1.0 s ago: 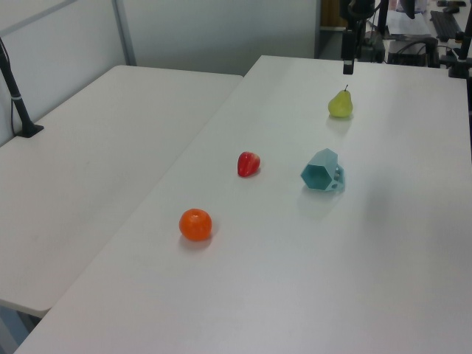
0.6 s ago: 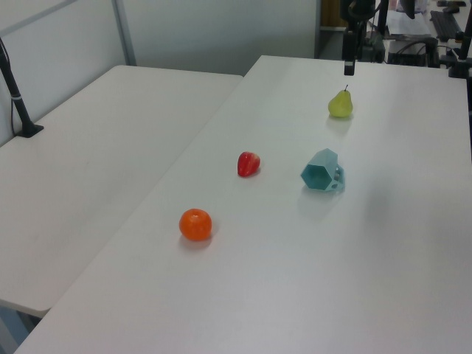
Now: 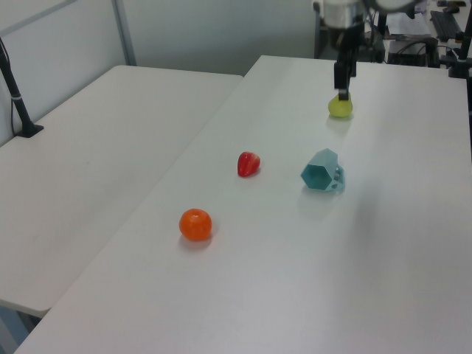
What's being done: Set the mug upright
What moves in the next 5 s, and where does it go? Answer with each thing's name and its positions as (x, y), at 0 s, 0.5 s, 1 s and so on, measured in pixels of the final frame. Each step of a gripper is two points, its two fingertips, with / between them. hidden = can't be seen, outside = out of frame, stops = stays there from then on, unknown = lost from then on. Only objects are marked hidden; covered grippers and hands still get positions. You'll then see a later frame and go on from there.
teal hexagonal mug: (323, 170) (323, 170) (323, 170) (324, 172) (324, 172) (323, 167) (323, 157) (320, 151) (308, 160) (308, 174) (308, 174)
black robot gripper: (344, 99)/(350, 77) (325, 143)/(320, 138) (319, 175)/(316, 156) (319, 179)/(317, 161) (319, 173)/(318, 164) (319, 166)/(319, 160) (319, 156)/(319, 150) (316, 146)/(317, 140) (305, 152)/(308, 145) (306, 165)/(307, 156) (306, 159)/(306, 146)

